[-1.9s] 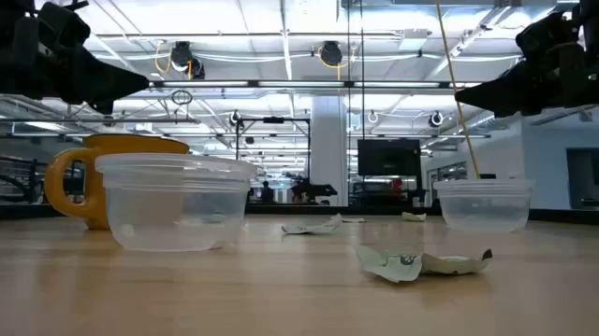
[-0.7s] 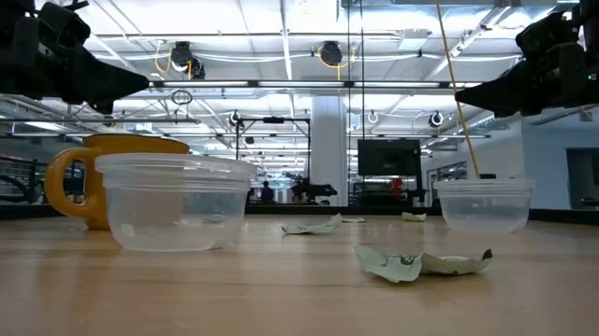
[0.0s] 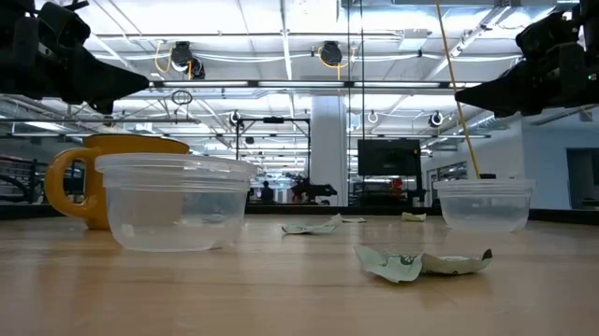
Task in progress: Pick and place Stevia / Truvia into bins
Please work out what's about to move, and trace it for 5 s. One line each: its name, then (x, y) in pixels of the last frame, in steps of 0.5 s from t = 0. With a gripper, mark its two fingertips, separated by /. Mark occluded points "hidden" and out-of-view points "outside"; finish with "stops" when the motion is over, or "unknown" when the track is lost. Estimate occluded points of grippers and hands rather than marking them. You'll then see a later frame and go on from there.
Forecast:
robot's left gripper: (148, 82)/(145, 80) (148, 82)/(145, 80) (148, 82)/(145, 80) (148, 82)/(145, 80) (148, 80)/(145, 78) (148, 80)/(145, 78) (148, 81)/(146, 77) (151, 40)/(150, 37) (191, 39)/(193, 38) (206, 76)/(213, 77) (210, 79)/(218, 80)
robot's right gripper: (459, 107)/(459, 107) (459, 107)/(459, 107) (459, 107)/(459, 107) (459, 107)/(459, 107) (459, 106)/(459, 106) (458, 97)/(458, 97) (455, 90)/(455, 90) (445, 29)/(445, 31) (389, 70)/(392, 70) (401, 173)/(402, 170) (412, 199)/(412, 197)

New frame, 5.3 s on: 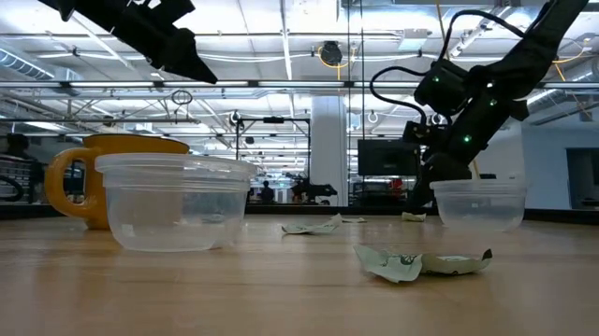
green sweetener packet: (414, 217) (414, 217) (414, 217) (414, 217) (414, 217) (414, 217) (411, 212) (424, 189) (478, 158) (481, 187) (484, 204)
robot's right gripper: (412, 200)/(412, 198) (401, 170)/(402, 169) (405, 175)/(410, 175) (408, 196)/(413, 195) (412, 201)/(417, 199) (415, 208)/(419, 206) (418, 207)/(419, 207) (412, 161)/(412, 161) (489, 141)/(489, 141) (478, 167)/(478, 167) (484, 181)/(483, 181)

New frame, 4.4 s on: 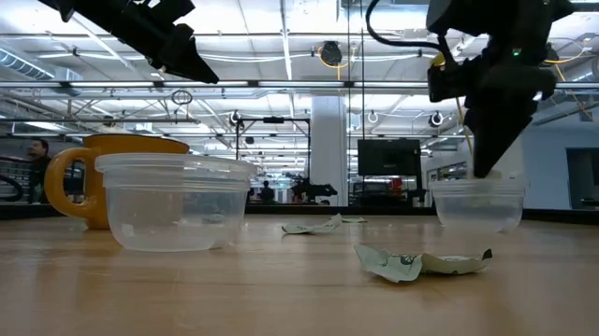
green sweetener packet: (481, 185) (484, 201) (486, 218) stops
green sweetener packet: (200, 221) (200, 221) (200, 221) (200, 221) (200, 221) (200, 221) (200, 221) (200, 221) (202, 221) (208, 204) (216, 176)
robot's left gripper: (213, 79)/(220, 79) (212, 79)/(219, 79) (215, 80)/(222, 77) (220, 111)/(227, 106) (238, 138)/(239, 136) (235, 192)/(227, 192) (230, 212)/(225, 210) (228, 214)/(223, 213) (221, 219)/(218, 219) (222, 225)/(218, 226) (217, 228)/(213, 229)
robot's right gripper: (481, 167)/(481, 167) (486, 182)/(486, 182) (466, 153)/(463, 155) (385, 87)/(387, 89) (379, 92)/(382, 93) (390, 130)/(392, 129) (380, 121)/(383, 120) (377, 116)/(380, 116) stops

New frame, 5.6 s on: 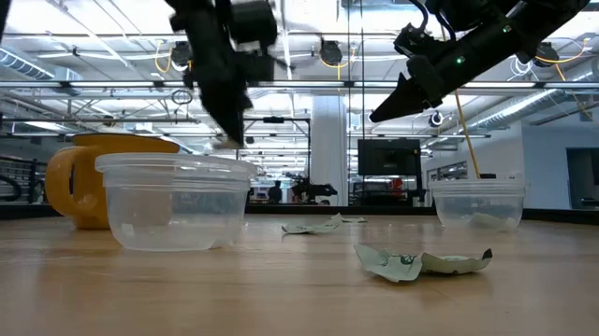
green sweetener packet: (226, 143) (185, 86) (176, 147) (178, 177) (180, 206) (183, 235) stops
green sweetener packet: (352, 220) (352, 220) (352, 220) (352, 220) (352, 220) (352, 220) (354, 219) (356, 219) (364, 194) (436, 155) (468, 170)
robot's left gripper: (243, 142)/(242, 142) (224, 93)/(222, 92) (209, 152)/(206, 151) (209, 181)/(200, 179) (241, 109)/(228, 105) (255, 64)/(251, 61) (258, 74)/(255, 71) stops
robot's right gripper: (376, 116)/(377, 116) (376, 116)/(377, 116) (373, 113)/(375, 114) (373, 114)/(375, 115) (355, 120)/(358, 122) (346, 191)/(350, 187) (349, 212)/(354, 209) (355, 213)/(356, 212) (357, 196)/(357, 196) (436, 133)/(436, 133) (464, 165)/(464, 165)

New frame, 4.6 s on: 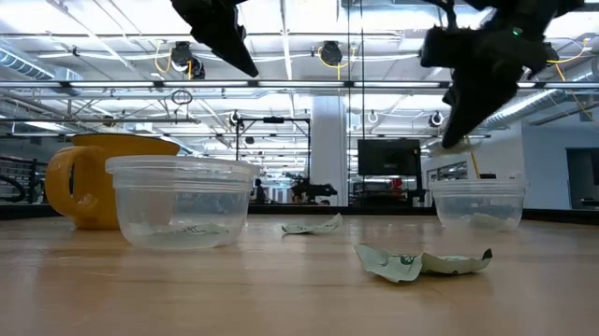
green sweetener packet: (453, 147) (472, 175) (475, 194) (478, 212) (479, 219) stops
robot's left gripper: (257, 74)/(255, 70) (258, 74)/(256, 70) (258, 74)/(256, 70) (258, 74)/(256, 70) (223, 56)/(216, 48) (47, 77)/(35, 66) outside outside outside outside outside
robot's right gripper: (449, 141)/(449, 141) (464, 167)/(464, 167) (460, 168)/(459, 168) (429, 145)/(426, 148) (384, 124)/(380, 130) (361, 131)/(354, 144) stops

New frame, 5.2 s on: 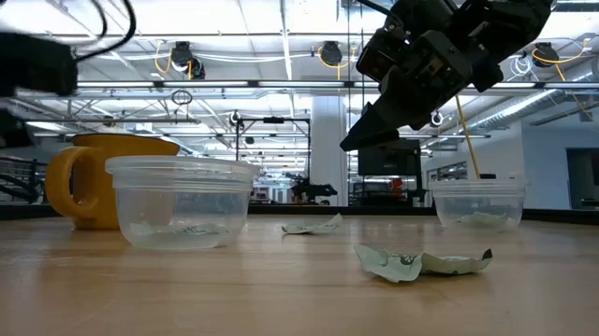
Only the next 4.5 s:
green sweetener packet: hidden (78, 67) (191, 149) (201, 188) (209, 219) stops
robot's left gripper: outside (111, 73)/(111, 72) (206, 145)/(206, 144) (199, 144)/(197, 142) (224, 122)/(215, 115) (242, 115)/(236, 109) stops
robot's right gripper: (358, 134)/(351, 145) (357, 133)/(350, 144) (357, 133)/(350, 144) (357, 134)/(350, 144) (358, 145)/(352, 153) (347, 198)/(339, 203) (354, 214)/(347, 218) (349, 212)/(345, 217) (338, 212)/(341, 217) (337, 212)/(337, 213)

